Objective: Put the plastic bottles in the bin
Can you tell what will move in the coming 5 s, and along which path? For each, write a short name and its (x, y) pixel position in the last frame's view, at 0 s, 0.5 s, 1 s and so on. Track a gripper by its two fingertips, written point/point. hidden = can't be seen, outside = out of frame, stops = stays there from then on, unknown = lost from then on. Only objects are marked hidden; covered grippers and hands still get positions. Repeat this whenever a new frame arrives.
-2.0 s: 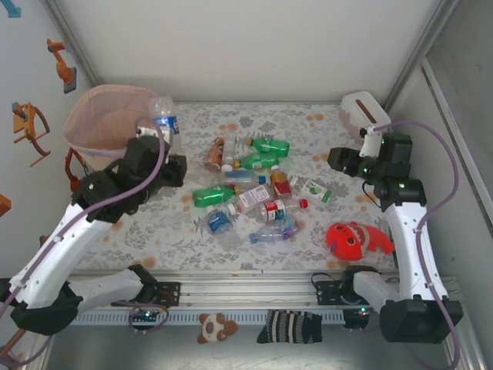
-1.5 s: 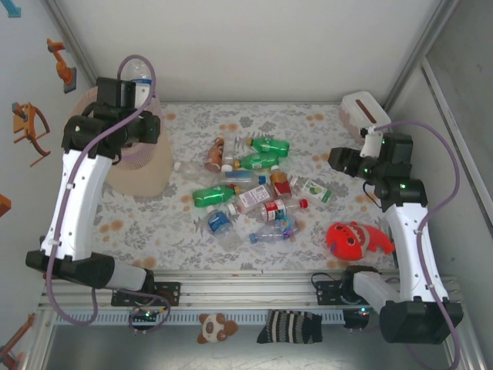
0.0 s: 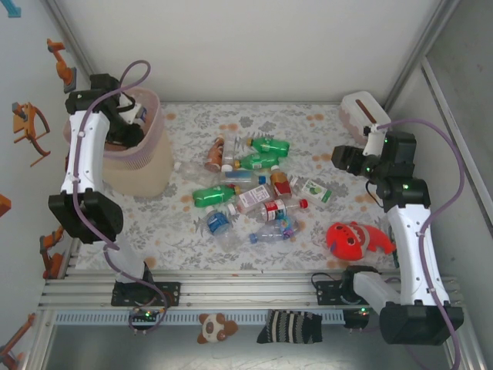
clear bottle with blue label: (134, 118) (135, 122) (135, 126) (136, 129) hidden hidden hidden hidden hidden hidden hidden
robot's left gripper: (129, 143)/(137, 145) (121, 132)/(130, 134) (134, 157)/(142, 158) (134, 154)/(150, 157) (124, 135)/(142, 138) (117, 129)/(140, 131) (133, 148)/(153, 148) (139, 161)/(158, 160) (142, 169)/(160, 168) (144, 166)/(162, 165) (146, 165)/(163, 164)
robot's right gripper: (335, 151)/(353, 154) (335, 151)/(352, 154) (335, 150)/(353, 153) (335, 150)/(352, 153) (334, 151)/(352, 153) (327, 152)/(343, 155) (295, 149)/(311, 148) (265, 146)/(281, 145) (233, 147)/(248, 148) (224, 144)/(238, 146) (224, 147)/(237, 149)

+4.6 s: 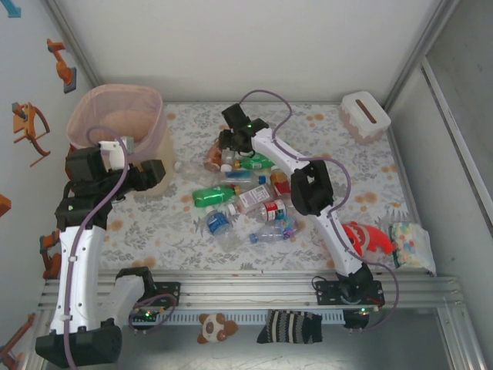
clear square bottle with white cap: (229, 151) (230, 150) (232, 144) (239, 122) (252, 123) (261, 123) (254, 124) (248, 130) (245, 135) (223, 119) (152, 94)
robot's left gripper: (145, 166)/(162, 165) (147, 165)/(164, 163) (149, 163)/(165, 162) (158, 155)/(173, 156) (179, 140)/(190, 145) (218, 128)/(226, 143) (242, 126)/(242, 150) (247, 133)/(245, 152) (244, 140)/(243, 153) (217, 124)/(223, 134) (146, 100)/(158, 105)
robot's right gripper: (223, 144)/(237, 146) (224, 147)/(237, 149) (228, 140)/(237, 141) (234, 115)/(243, 116) (252, 120)/(261, 117) (260, 121)/(266, 113) (258, 124)/(260, 114) (251, 131)/(252, 121) (249, 136)/(250, 125) (269, 139)/(278, 118) (273, 131)/(290, 115)

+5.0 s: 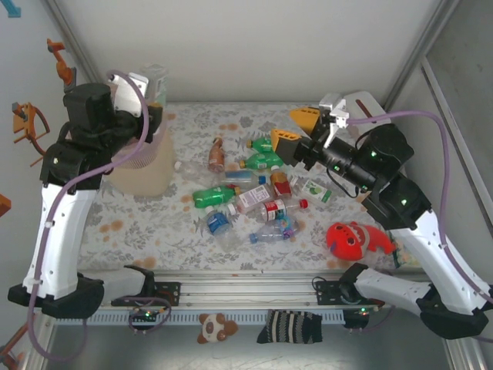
robot's left gripper: (144, 100)/(156, 105) (92, 108)/(104, 111) (87, 125)/(99, 127) (102, 143)/(113, 145) (106, 146)/(125, 150) (103, 129)/(125, 132) (110, 118)/(131, 119) (145, 114)/(163, 116) (194, 122)/(211, 126) (210, 133)/(228, 135) (207, 150)/(226, 151)
robot's right gripper: (273, 131)/(290, 115) (279, 134)/(301, 121) (276, 134)/(298, 120) (274, 133)/(296, 119) (274, 133)/(295, 119) (274, 134)/(296, 121) (271, 141)/(292, 129) (268, 149)/(289, 139) (278, 145)/(301, 137) (288, 148)/(311, 141) (293, 151)/(317, 145)

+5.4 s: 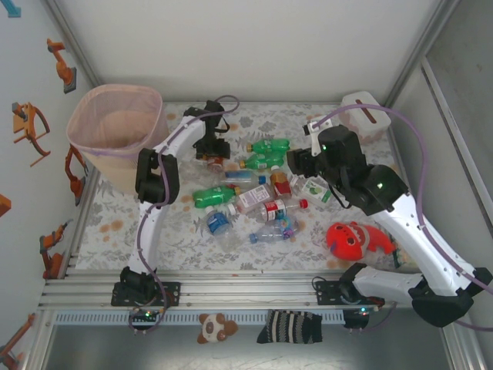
brown label bottle: (216, 155) (215, 154) (215, 128) (202, 92) (152, 98) (116, 105) (131, 113) (136, 120) (136, 130) stops
robot's left gripper: (209, 159)/(225, 160) (211, 159)/(224, 160) (211, 131)/(224, 132) (196, 99)/(211, 99) (140, 96)/(154, 90) (108, 110)/(112, 95) (135, 124)/(135, 109) (141, 132)/(141, 109) (131, 123)/(131, 97) (117, 115)/(121, 89) (123, 124)/(136, 104)
robot's right gripper: (293, 152)/(316, 146) (293, 154)/(316, 147) (293, 154)/(316, 148) (293, 155)/(317, 148) (290, 156)/(313, 149) (290, 156)/(313, 149) (290, 156)/(312, 149) (289, 157)/(311, 149) (289, 157)/(311, 149) (282, 142)/(305, 141) (289, 135)/(301, 151)

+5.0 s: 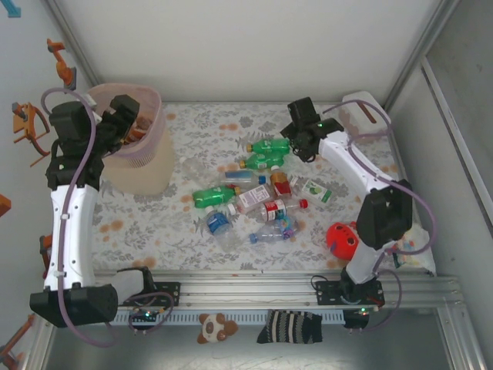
green bottle with yellow cap: (270, 146) (270, 146) (270, 146) (271, 145) (273, 141) (280, 116) (287, 128) (290, 144) (290, 161) (291, 167) (290, 169)
robot's left gripper: (123, 124)/(135, 103) (132, 128)/(146, 110) (136, 128)/(150, 110) (137, 127)/(150, 109) (136, 126)/(150, 109) (135, 122)/(152, 112) (160, 112)/(175, 114) (215, 129)/(226, 140) (263, 150)/(266, 170) (287, 167)/(283, 190) (290, 175)/(285, 196)
robot's right gripper: (289, 135)/(302, 151) (284, 132)/(288, 151) (281, 138)/(284, 155) (280, 143)/(282, 157) (285, 137)/(286, 152) (292, 104)/(298, 119) (292, 107)/(305, 113) (286, 128)/(298, 122) (287, 157)/(291, 140) (287, 164)/(289, 146) (286, 166)/(288, 147)

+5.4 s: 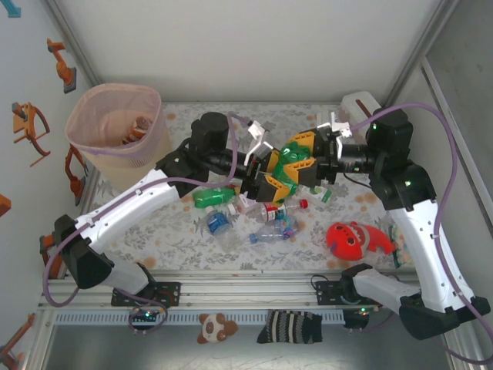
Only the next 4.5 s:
green bottle with yellow cap: (289, 170) (288, 172) (277, 165) (250, 144) (183, 107) (117, 96) (99, 115) (103, 129) (109, 137) (103, 143)
robot's left gripper: (292, 172)/(287, 194) (292, 175)/(288, 192) (290, 176)/(287, 192) (251, 146)/(255, 161) (181, 110)/(196, 116) (106, 97)/(124, 95) (89, 118)/(102, 107) (92, 135)/(98, 120) (105, 147)/(110, 131) (106, 148)/(112, 121)
robot's right gripper: (285, 168)/(286, 149) (284, 168)/(285, 150) (286, 173)/(290, 150) (294, 174)/(303, 145) (292, 170)/(303, 145) (291, 168)/(302, 143) (290, 170)/(300, 146) (289, 175)/(299, 151) (289, 178)/(299, 153) (291, 181)/(301, 155)

